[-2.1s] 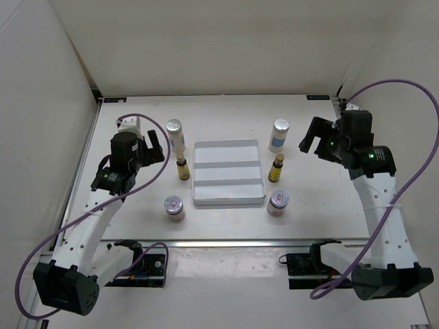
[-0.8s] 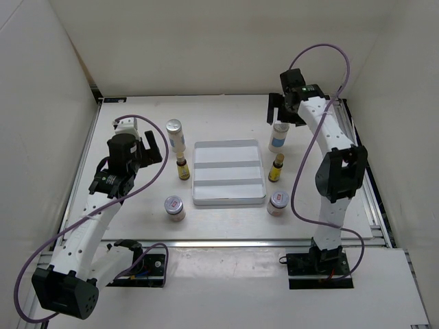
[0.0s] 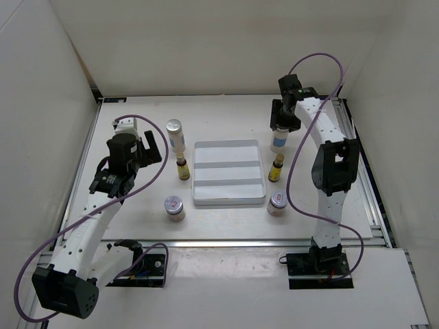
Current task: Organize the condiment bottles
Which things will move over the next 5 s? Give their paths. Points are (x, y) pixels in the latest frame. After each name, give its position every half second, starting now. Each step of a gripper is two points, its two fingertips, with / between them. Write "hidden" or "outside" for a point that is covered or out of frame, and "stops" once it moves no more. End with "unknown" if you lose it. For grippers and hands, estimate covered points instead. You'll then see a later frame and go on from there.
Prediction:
white shaker with blue label: (280, 136) (276, 118) (253, 137) (251, 145) stops
white shaker with blue label: (176, 136) (176, 136) (176, 136) (176, 136) (176, 136) (176, 136) (176, 136) (178, 125) (190, 112) (209, 139) (204, 145)
left gripper: (148, 132)/(118, 138) (148, 132)/(118, 138) (148, 132)/(118, 138) (150, 126)/(120, 132) (157, 108)/(126, 113) (176, 102)/(145, 106) (183, 125)/(158, 127) (183, 116)/(164, 118) (194, 104)/(175, 104) (216, 131)/(195, 128) (214, 135)/(186, 130)
right gripper: (273, 127)/(292, 130) (270, 113)/(289, 114) (247, 133)/(266, 130) (244, 140)/(265, 137) (240, 138)/(269, 133) (246, 135)/(277, 133) (248, 144)/(279, 142) (251, 147)/(282, 145) (255, 151)/(286, 150) (262, 153)/(293, 152) (270, 155)/(300, 156)

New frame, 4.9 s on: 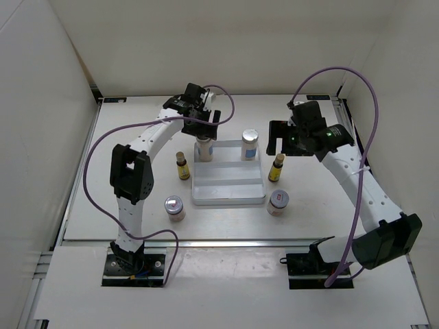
small yellow-label bottle: (276, 169) (276, 169) (276, 169) (274, 163) (274, 151) (256, 161) stops
left gripper: (215, 138)/(187, 133) (209, 118)/(178, 113) (175, 126)/(144, 125) (159, 131)/(129, 133) stops
right gripper: (270, 154)/(300, 155) (269, 162)/(298, 164) (269, 165)/(291, 165) (273, 158)/(282, 158) (272, 147)/(281, 146) (255, 155)/(263, 154) stops

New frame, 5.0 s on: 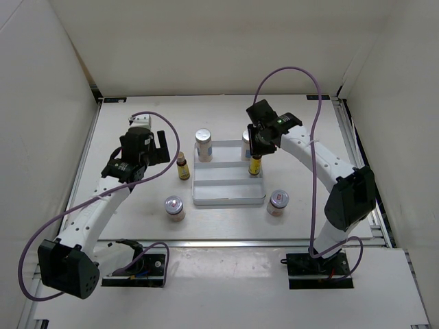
small yellow-label bottle: (182, 167) (182, 167) (182, 167) (182, 167) (182, 166) (183, 155) (196, 155) (199, 166) stops
left gripper: (160, 132)/(130, 134) (162, 132)/(131, 134) (171, 136)/(141, 137) (184, 153)/(157, 152) (186, 159)/(174, 158) (186, 147)/(177, 147) (198, 148)/(189, 147) (204, 157)/(192, 155) (205, 154)/(179, 149) (176, 120)/(143, 121) (160, 139)/(128, 141)
right gripper: (252, 155)/(261, 154) (248, 158)/(265, 157) (243, 153)/(273, 151) (249, 146)/(279, 145) (253, 145)/(283, 143) (255, 147)/(285, 145) (258, 147)/(288, 146) (261, 150)/(291, 150) (265, 166)/(295, 168) (264, 189)/(293, 197) (266, 196)/(287, 203)

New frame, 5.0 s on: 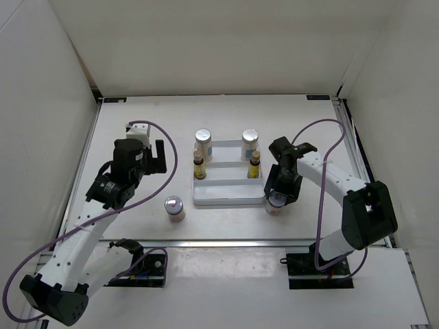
short jar with silver lid: (276, 203) (277, 197) (272, 187) (258, 185) (255, 187) stops
left gripper: (159, 141)/(128, 143) (159, 142)/(128, 144) (159, 143)/(128, 145) (159, 143)/(128, 145) (159, 143)/(128, 145) (162, 144)/(130, 145) (173, 161)/(143, 163) (184, 189)/(153, 190) (186, 197)/(156, 198) (186, 204)/(159, 204) (183, 205)/(163, 204)
right gripper: (266, 196)/(287, 203) (267, 191)/(288, 198) (262, 181)/(284, 188) (249, 180)/(270, 184) (246, 182)/(268, 185) (244, 177)/(271, 180) (248, 173)/(277, 175) (249, 174)/(278, 176) (250, 174)/(279, 176) (250, 173)/(279, 175) (252, 171)/(283, 173)

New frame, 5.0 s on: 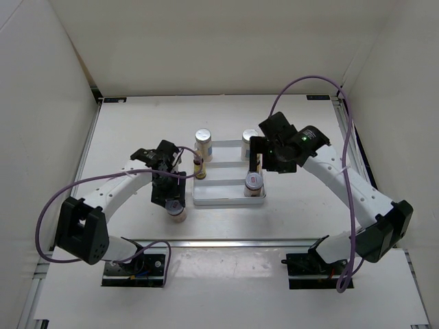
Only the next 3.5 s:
short jar with silver lid: (176, 210) (187, 174) (195, 180) (199, 183) (202, 186) stops
left gripper: (183, 205)/(163, 204) (192, 169)/(171, 169) (203, 175)/(183, 170) (207, 177)/(188, 172) (209, 180)/(189, 175) (201, 160)/(174, 156) (179, 123)/(146, 121) (167, 138)/(129, 137)
right gripper: (252, 171)/(283, 173) (257, 167)/(287, 169) (261, 167)/(292, 170) (265, 168)/(295, 170) (266, 168)/(296, 170) (279, 159)/(316, 162) (300, 141)/(346, 147) (293, 145)/(334, 152)

